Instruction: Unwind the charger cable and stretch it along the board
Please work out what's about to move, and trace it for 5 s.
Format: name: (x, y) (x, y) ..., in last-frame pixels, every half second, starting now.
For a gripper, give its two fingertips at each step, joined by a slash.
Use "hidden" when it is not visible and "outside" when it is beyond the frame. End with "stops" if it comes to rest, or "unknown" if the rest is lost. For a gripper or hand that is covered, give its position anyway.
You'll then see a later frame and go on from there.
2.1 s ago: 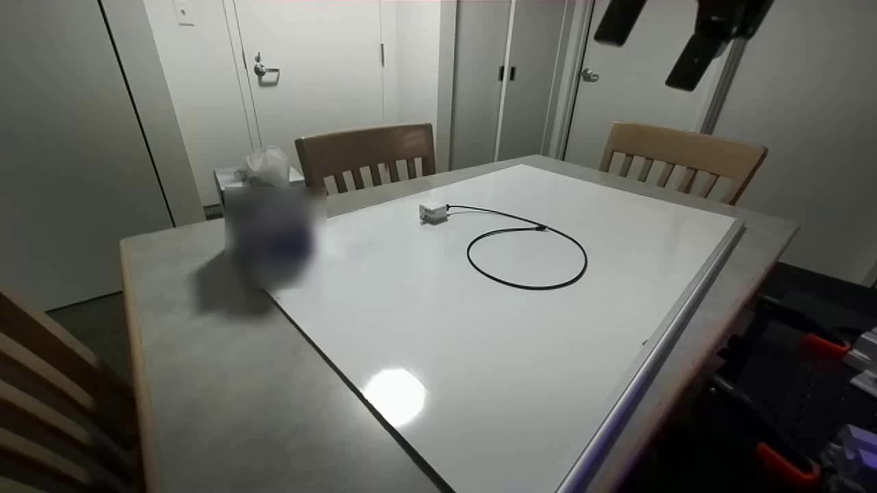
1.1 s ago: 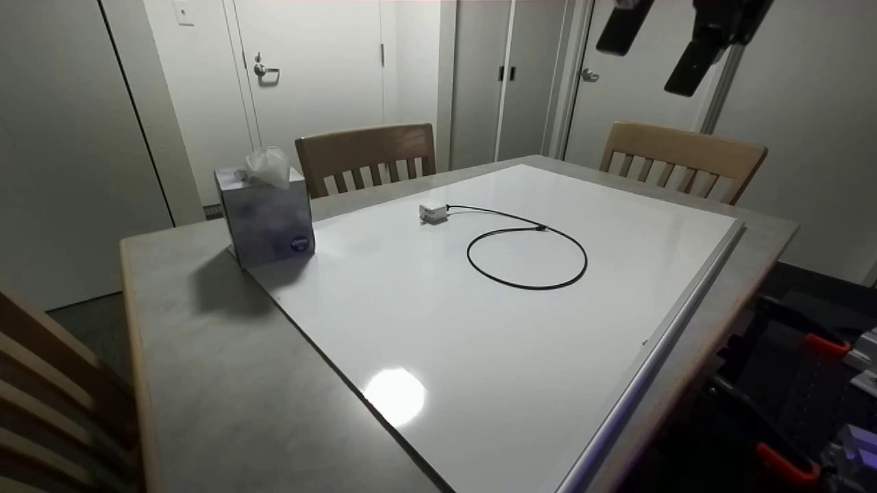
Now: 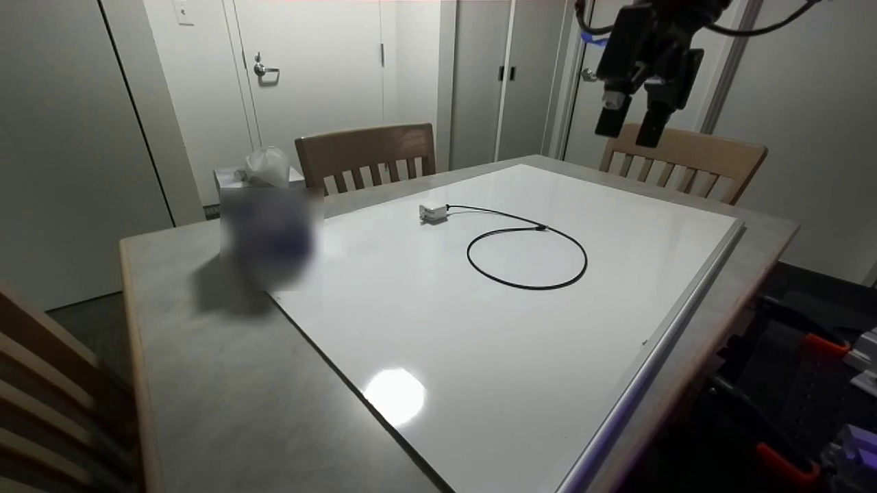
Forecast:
gripper: (642, 144)/(608, 135) (610, 154)/(573, 152) (587, 152)/(548, 149) (587, 151)/(548, 148) (586, 142)/(542, 137) (561, 143)/(517, 136) (554, 148)/(508, 141) (554, 143)/(503, 138) (532, 143)/(483, 139) (493, 152)/(449, 142) (469, 159)/(427, 146)

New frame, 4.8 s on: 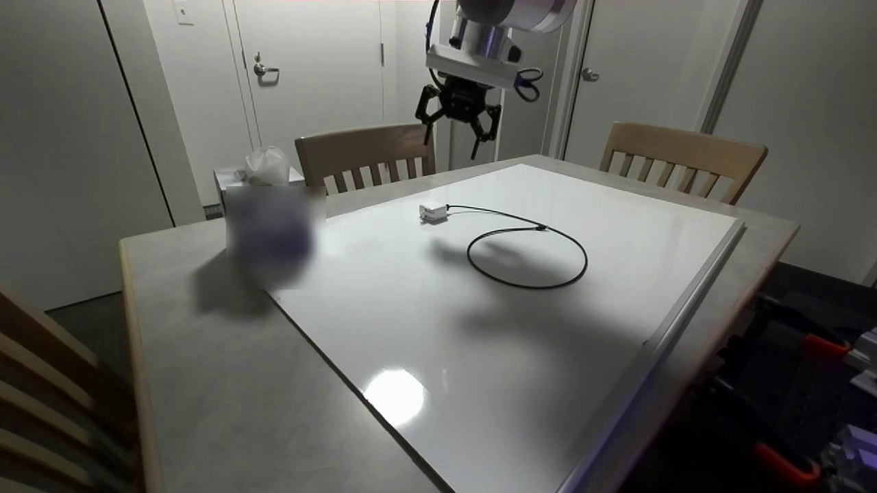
gripper: (471, 158)/(429, 146) (469, 161)/(427, 149) (456, 182)/(416, 167) (451, 193)/(417, 171) (456, 196)/(419, 178) (458, 204)/(420, 190) (448, 211)/(411, 198) (463, 211)/(426, 200) (464, 213)/(428, 203) (466, 211)/(431, 202) (459, 210)/(426, 199)

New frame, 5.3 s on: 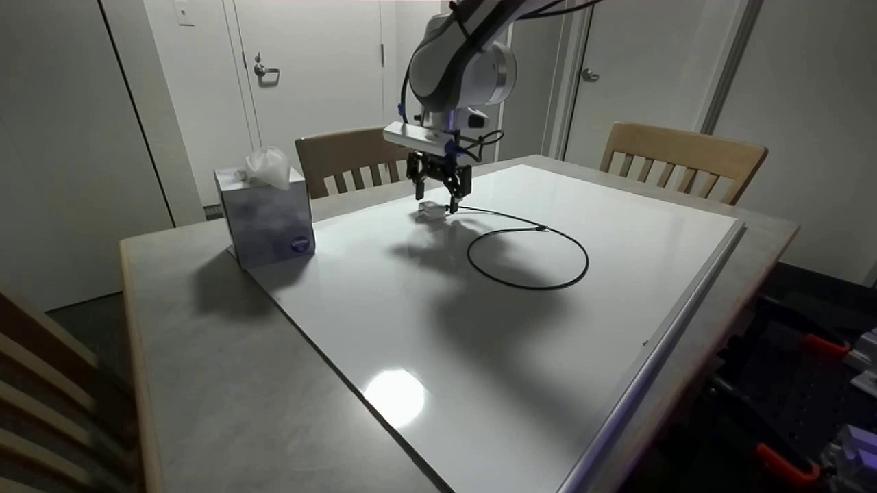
white charger plug: (432, 210) (431, 209) (434, 208) (442, 207) (450, 207) (459, 208) (468, 210) (479, 210) (508, 210) (522, 212) (537, 211)
black charger cable: (521, 249) (521, 249) (522, 249) (526, 249) (530, 249) (534, 250) (539, 251) (543, 252) (552, 254) (557, 256) (560, 257)
gripper: (453, 211)/(421, 200) (449, 212)/(419, 200) (439, 212)/(421, 204) (439, 212)/(422, 204) (454, 211)/(437, 203) (484, 214)/(468, 206) (484, 215)/(468, 207) (490, 215)/(475, 205) (517, 214)/(504, 203) (535, 217)/(522, 204) (539, 216)/(527, 203)

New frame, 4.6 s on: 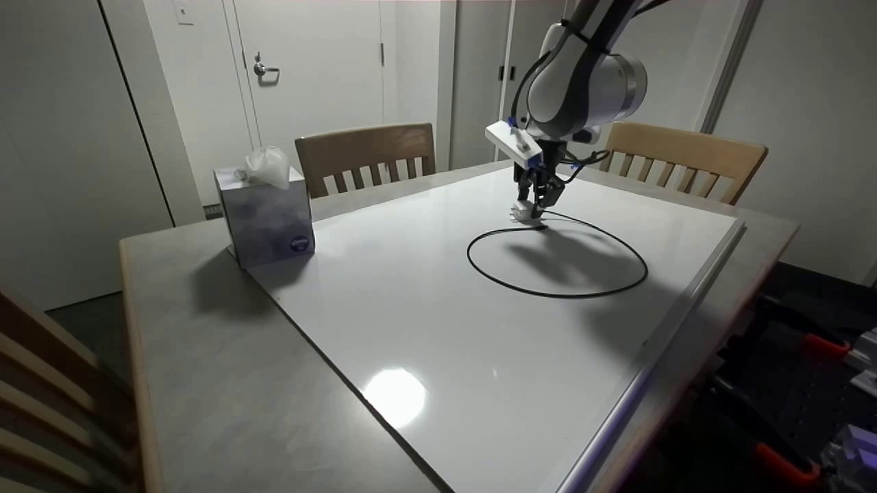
white charger plug: (525, 212) (540, 210) (555, 208) (562, 208) (570, 208) (576, 207) (585, 207) (601, 207) (621, 210) stops
black charger cable: (558, 256) (561, 258) (563, 259) (565, 259) (566, 259) (567, 259) (569, 261) (571, 263) stops
gripper: (535, 217)/(522, 204) (543, 215)/(532, 202) (562, 213)/(556, 200) (561, 213)/(556, 200) (575, 211)/(574, 198) (579, 211)/(581, 198) (586, 210)/(590, 198) (600, 211)/(610, 200) (622, 213)/(637, 204) (624, 220)/(651, 207) (628, 220)/(658, 204)

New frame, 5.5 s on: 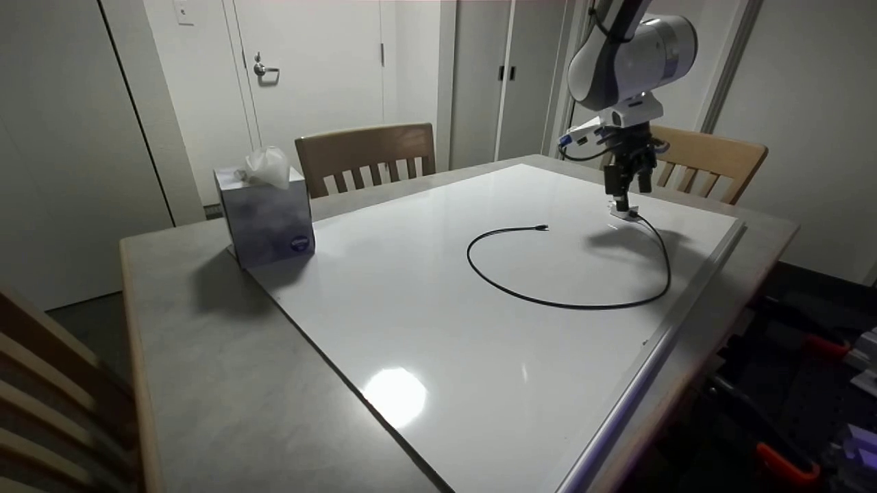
gripper: (626, 210)/(645, 192) (605, 200)/(613, 186) (602, 203)/(610, 188) (579, 199)/(583, 184) (566, 196)/(568, 179) (545, 189)/(546, 173) (520, 199)/(516, 183) (523, 203)/(518, 188) (526, 204)/(519, 188) (540, 215)/(526, 201) (544, 217)/(529, 203)

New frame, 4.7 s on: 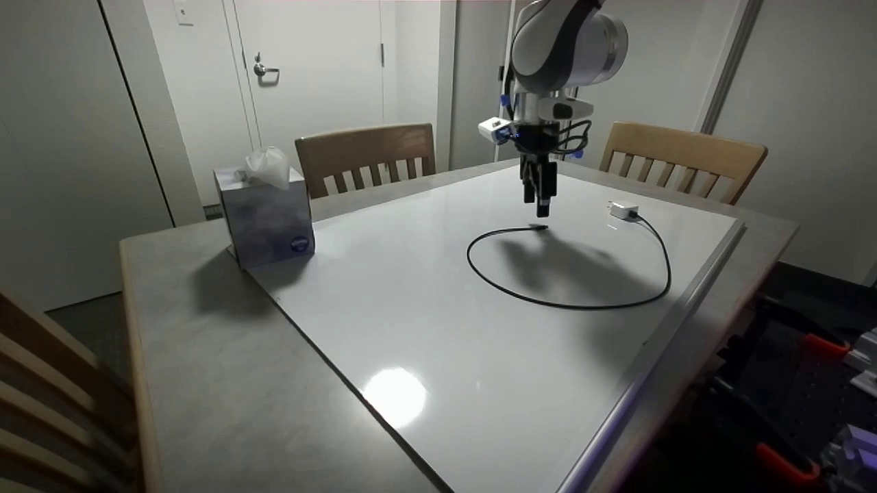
gripper: (543, 216)/(529, 203) (545, 220)/(528, 205) (553, 231)/(532, 215) (556, 236)/(539, 217) (548, 239)/(535, 217) (548, 239)/(536, 217) (548, 239)/(538, 218) (547, 238)/(538, 221) (543, 235)/(540, 230) (538, 229)/(537, 228) (510, 222)/(508, 220)

